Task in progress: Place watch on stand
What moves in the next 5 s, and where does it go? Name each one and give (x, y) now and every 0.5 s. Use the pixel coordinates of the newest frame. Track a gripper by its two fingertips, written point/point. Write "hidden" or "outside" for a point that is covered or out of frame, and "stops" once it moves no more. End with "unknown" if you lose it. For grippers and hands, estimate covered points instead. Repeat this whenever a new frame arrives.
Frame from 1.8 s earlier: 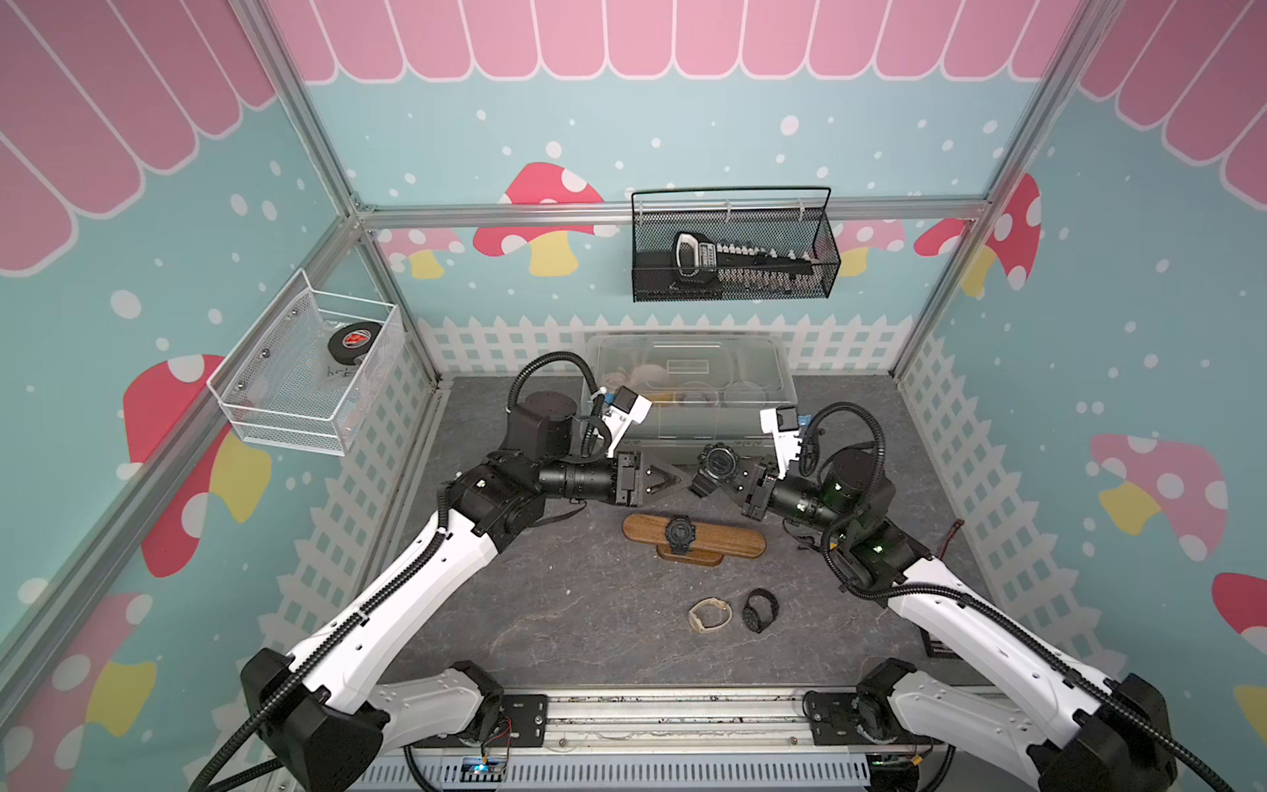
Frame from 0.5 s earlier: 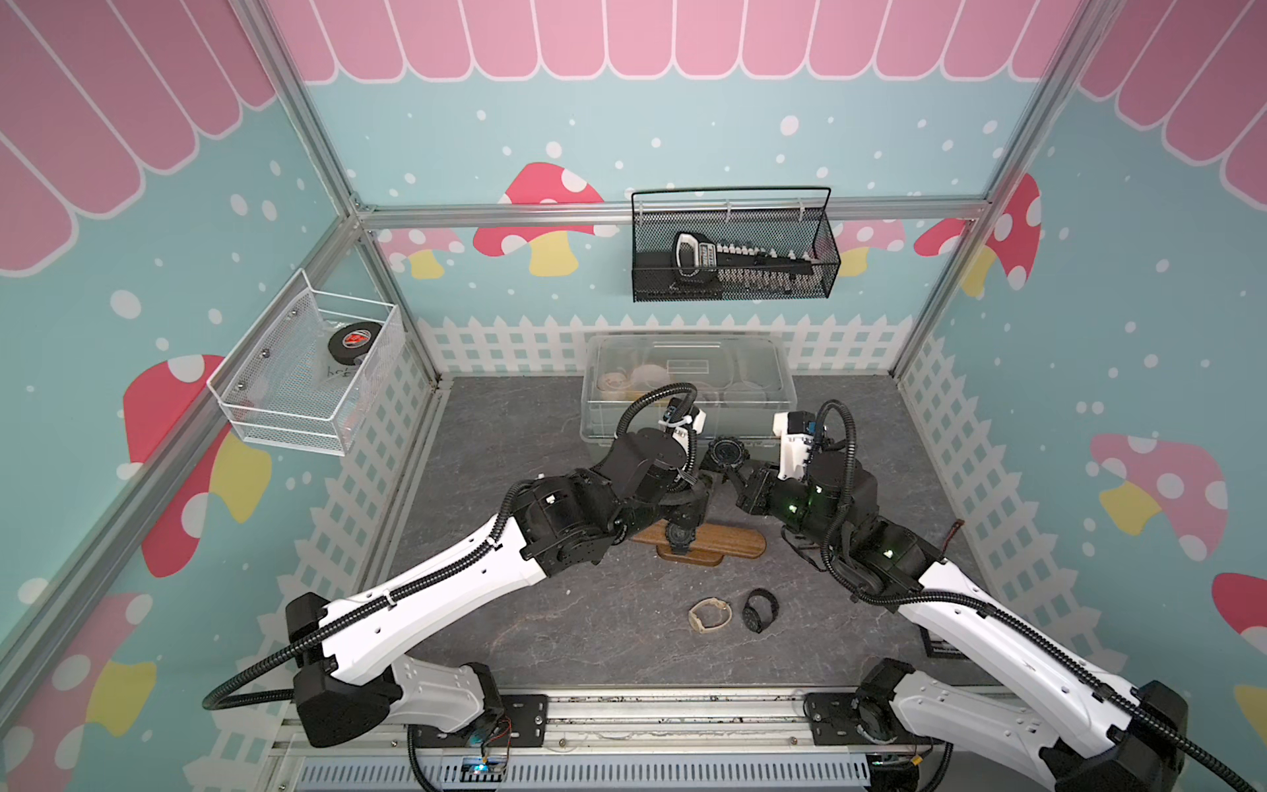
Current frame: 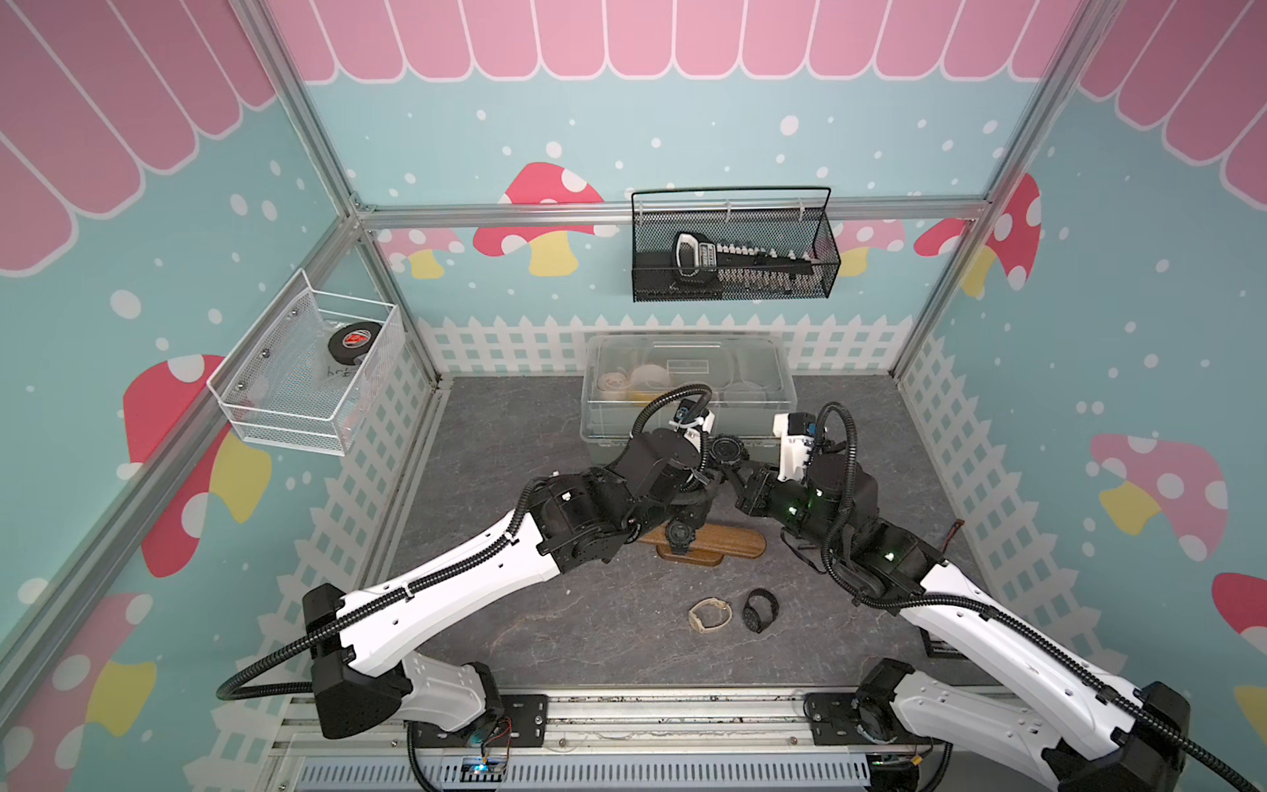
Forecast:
black chunky watch: (723, 455) (725, 447) (720, 446) (709, 449) (677, 469) (671, 489) (674, 495) (676, 496) (677, 495) (672, 489) (669, 472)
robot's left gripper: (693, 465)/(718, 476) (699, 453)/(713, 458) (698, 451)/(700, 451) (693, 456)/(695, 457) (659, 462)/(660, 463) (654, 476)/(655, 478) (655, 480)/(656, 482) (662, 483)/(662, 485) (660, 477)/(664, 482) (641, 460)/(663, 483) (624, 450)/(648, 465)
robot's right gripper: (724, 463)/(725, 463) (723, 464)/(723, 464) (718, 461)/(719, 461) (714, 468)/(725, 463) (703, 491)/(714, 469) (699, 465)/(701, 453) (683, 469)/(683, 464) (671, 479)/(671, 478) (671, 476)/(671, 476) (669, 472)/(668, 472) (665, 456)/(666, 456)

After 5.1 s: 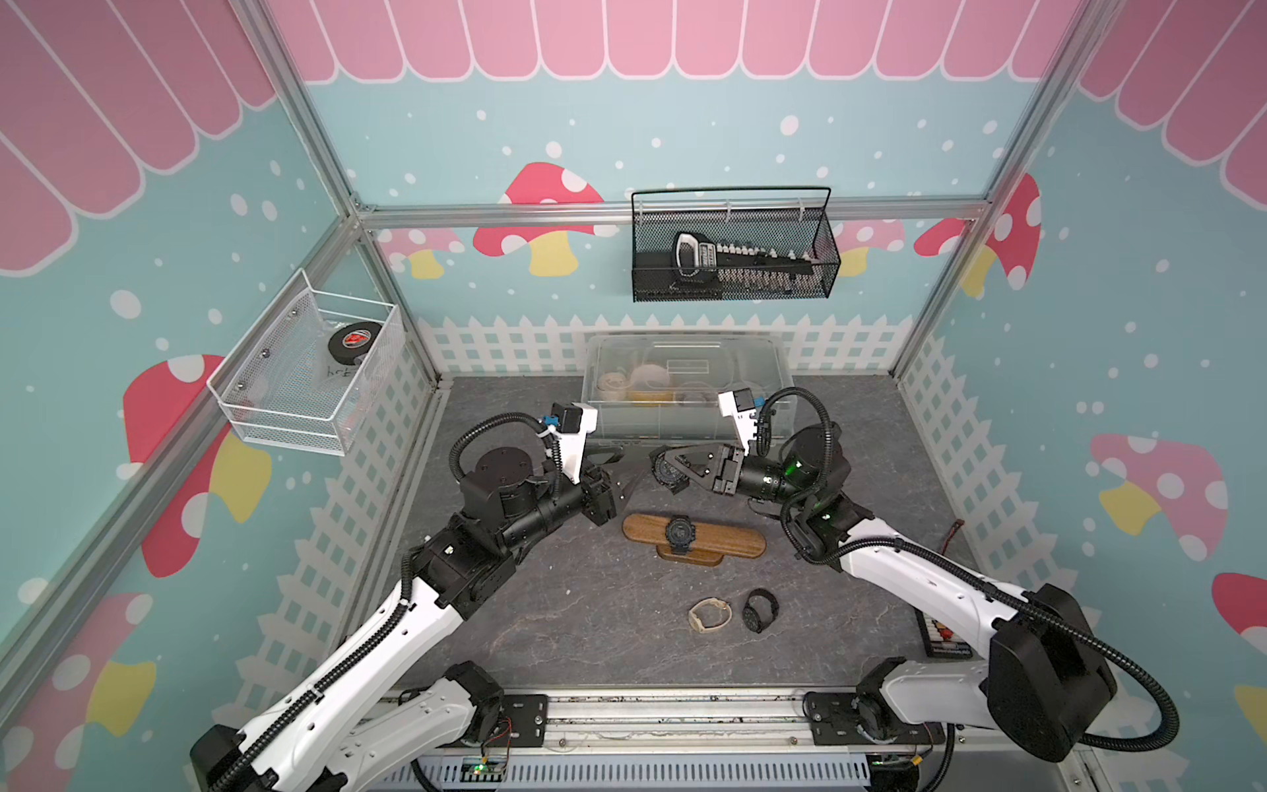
black chunky watch: (669, 469) (673, 459) (670, 461) (653, 463) (641, 476) (642, 488) (645, 494) (647, 504) (631, 514) (622, 517) (622, 519)
robot's left gripper: (627, 451)/(649, 464) (672, 464)/(679, 463) (676, 466)/(678, 465) (655, 474)/(657, 474) (643, 487)/(645, 486) (643, 501)/(644, 501) (644, 505)/(645, 505) (648, 516)/(649, 516) (634, 523)/(636, 522) stops
robot's right gripper: (667, 454)/(667, 454) (671, 441)/(671, 441) (671, 440)/(672, 440) (700, 439)/(708, 438) (722, 472)/(739, 470) (729, 487)/(748, 484) (701, 490)/(714, 484) (674, 499)/(685, 491) (677, 506)/(690, 501) (729, 512)/(743, 512) (749, 525)/(759, 527)

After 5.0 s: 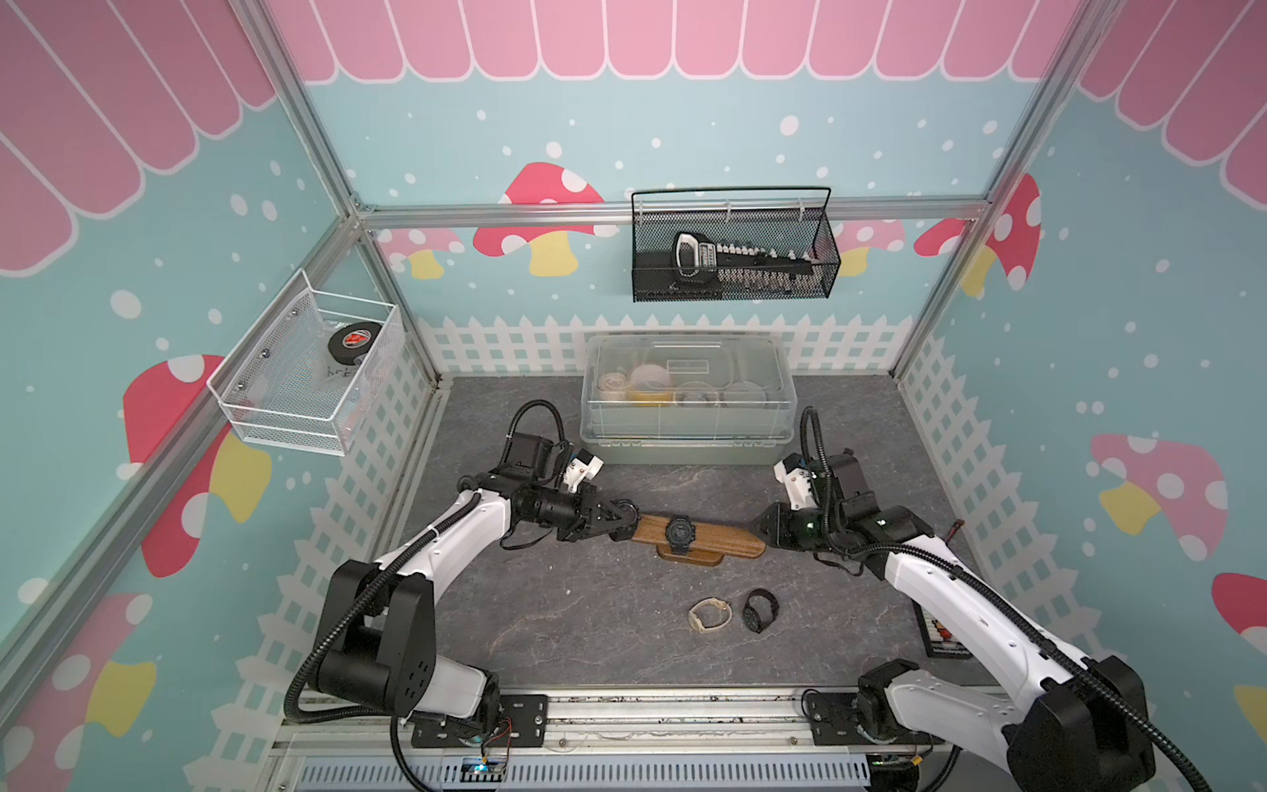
black chunky watch: (622, 519) (622, 519) (622, 521) (626, 525) (633, 531) stops
robot's left gripper: (624, 524)/(627, 522) (625, 524)/(628, 522) (625, 525)/(628, 522) (628, 529)/(631, 526) (637, 536)/(640, 534) (640, 535)/(645, 531) (639, 536)/(648, 529) (632, 532)/(644, 524) (625, 536)/(637, 528) (646, 531)/(658, 528) (648, 543)/(661, 542)

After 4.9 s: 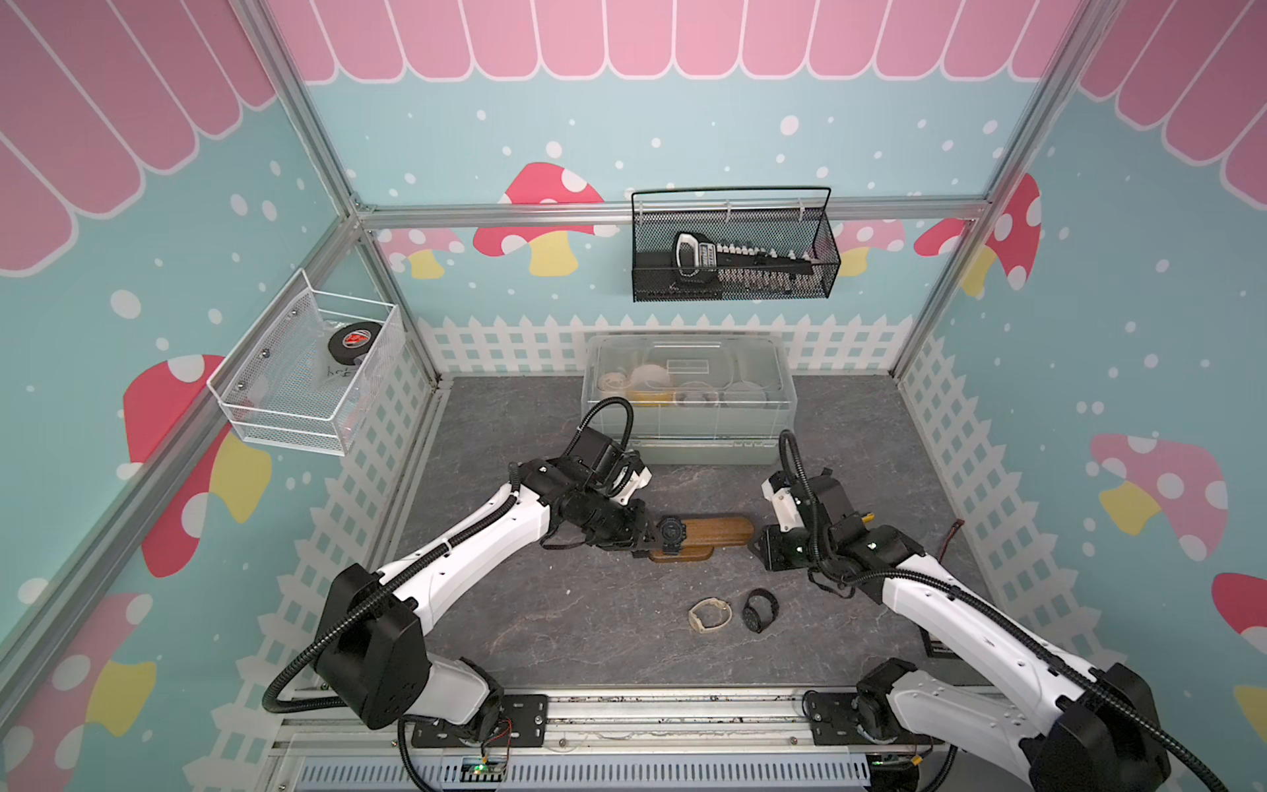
beige watch: (711, 616) (711, 616) (711, 616) hidden hidden (699, 600) (711, 560) (740, 529) stops
robot's left gripper: (649, 545)/(661, 544) (643, 536)/(655, 536) (617, 532)/(629, 530) stops
robot's right gripper: (749, 544)/(757, 544) (717, 585)/(728, 580) (692, 613)/(702, 605) (690, 617)/(698, 611) (688, 618)/(690, 616) (683, 597)/(685, 596) (699, 553)/(700, 553) (731, 520)/(732, 520) (744, 518)/(745, 519) stops

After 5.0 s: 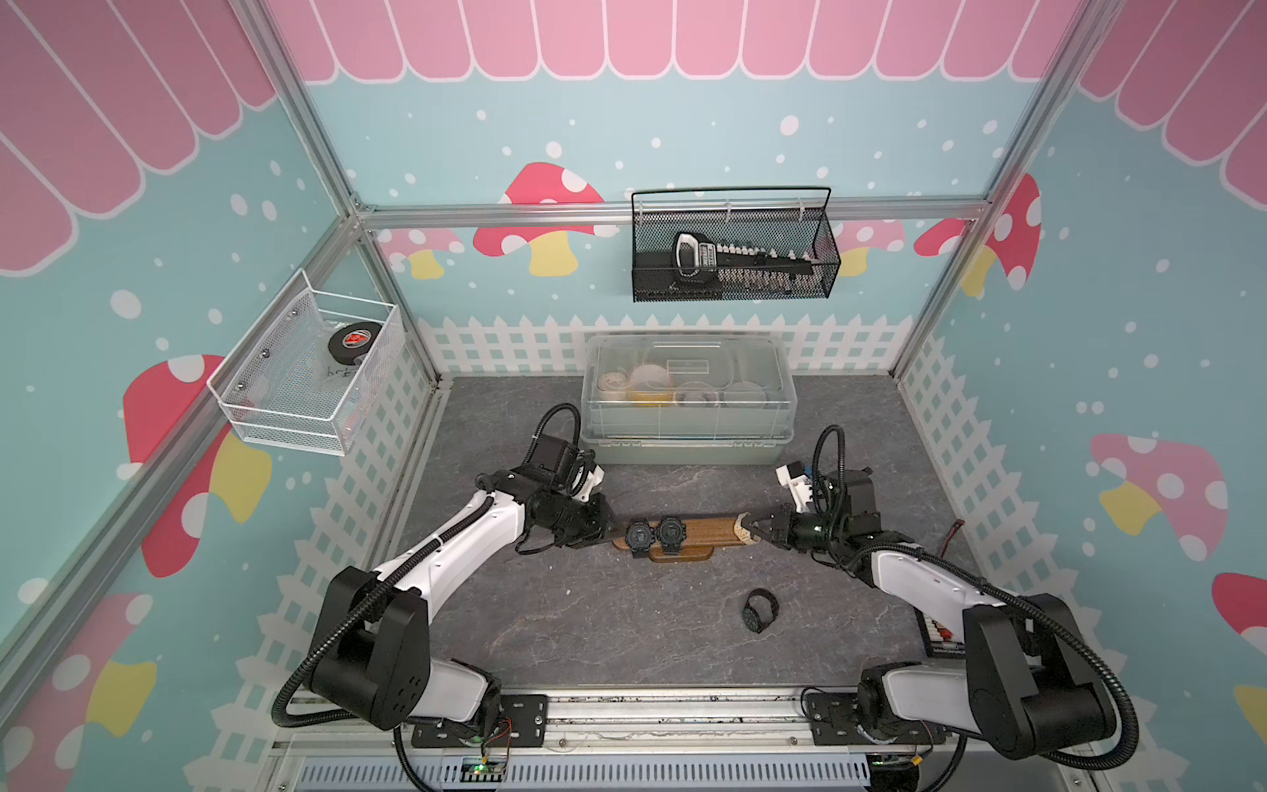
beige watch: (746, 529) (744, 527) (744, 527) (748, 505) (748, 525) (743, 529) (736, 529) (725, 530) (713, 530) (703, 531) (697, 533)
robot's right gripper: (742, 522)/(743, 522) (741, 521)/(742, 521) (742, 520)/(742, 521) (747, 495)/(748, 495) (745, 518)/(746, 518) (741, 521)/(742, 522) (734, 526)/(735, 526) (727, 530)/(728, 530) (710, 530)/(711, 531) (700, 529)/(701, 530) (695, 525)/(696, 525)

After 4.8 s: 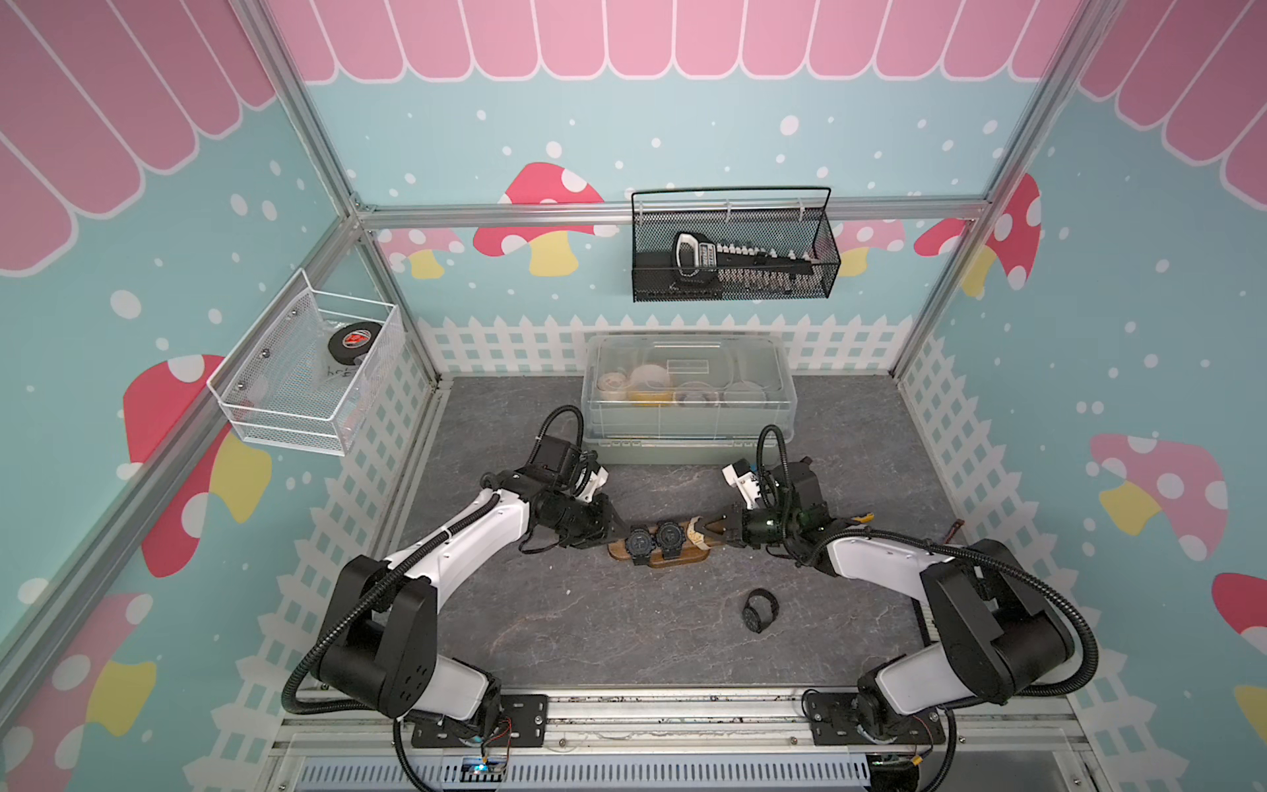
robot's left gripper: (618, 538)/(629, 534) (618, 538)/(629, 534) (617, 537)/(628, 533) (607, 528)/(618, 524) (603, 523)/(614, 519) (602, 524)/(613, 519) (601, 526)/(612, 522) (602, 520)/(613, 516) (614, 484)/(624, 479) (634, 459)/(643, 455) (653, 460)/(662, 456)
robot's right gripper: (695, 527)/(696, 527) (695, 525)/(698, 526) (696, 524)/(701, 526) (706, 530)/(713, 531) (698, 519)/(702, 520) (691, 528)/(694, 528) (693, 529)/(695, 530) (704, 528)/(707, 528) (752, 561)/(756, 561) (765, 603)/(772, 604) (755, 614)/(765, 614)

